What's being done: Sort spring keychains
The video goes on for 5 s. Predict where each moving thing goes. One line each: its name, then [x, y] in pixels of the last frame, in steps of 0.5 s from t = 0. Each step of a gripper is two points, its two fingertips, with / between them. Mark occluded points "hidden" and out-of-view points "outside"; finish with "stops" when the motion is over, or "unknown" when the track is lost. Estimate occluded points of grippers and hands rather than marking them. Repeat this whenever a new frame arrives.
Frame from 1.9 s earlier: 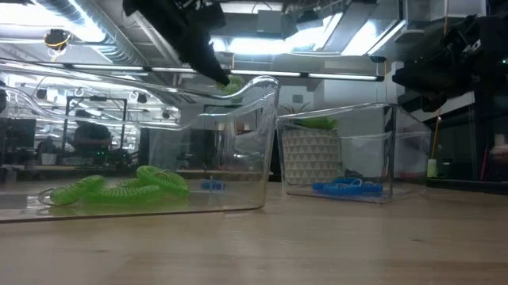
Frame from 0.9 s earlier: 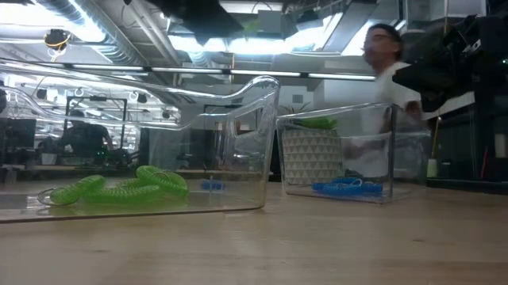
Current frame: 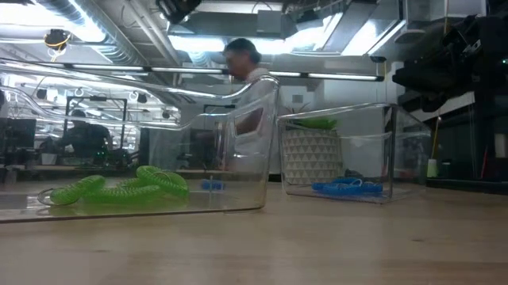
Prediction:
robot's left gripper: outside outside outside [111, 8]/outside [124, 14]/outside [208, 46]/[202, 32] [219, 100]/[219, 97] [209, 162]/[210, 163] [216, 182]/[216, 184] [215, 189]/[214, 191] [215, 189]/[215, 189]

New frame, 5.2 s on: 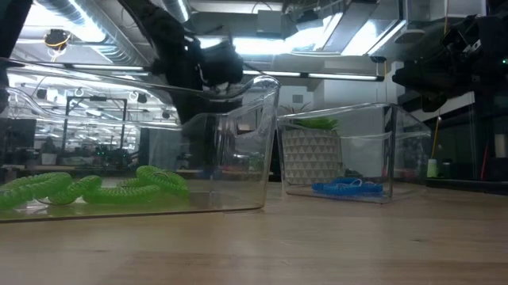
blue spring keychain: [211, 172] [216, 120] [234, 69] [261, 41] [283, 43] [302, 64] [321, 85] [340, 162] [347, 180] stops
robot's left gripper: [215, 176]/[215, 176] [224, 119]/[225, 119] [228, 66]/[228, 66] [260, 41]/[261, 40] [298, 29]/[298, 28] [336, 54]/[336, 53] [331, 93]/[331, 92] [329, 96]/[334, 88] [324, 94]/[332, 80] [284, 31]/[288, 19] [226, 19]/[230, 9]

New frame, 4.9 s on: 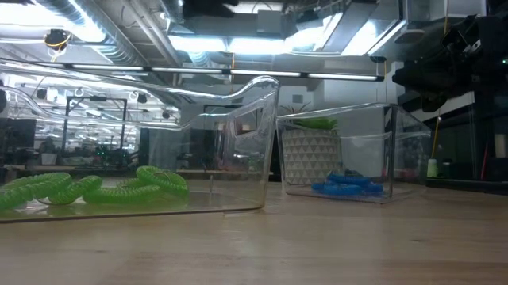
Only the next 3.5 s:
robot's left gripper: [235, 15]/[239, 5] [180, 52]/[182, 39] [151, 66]/[151, 52] [143, 81]/[141, 68] [140, 80]/[133, 66] stops

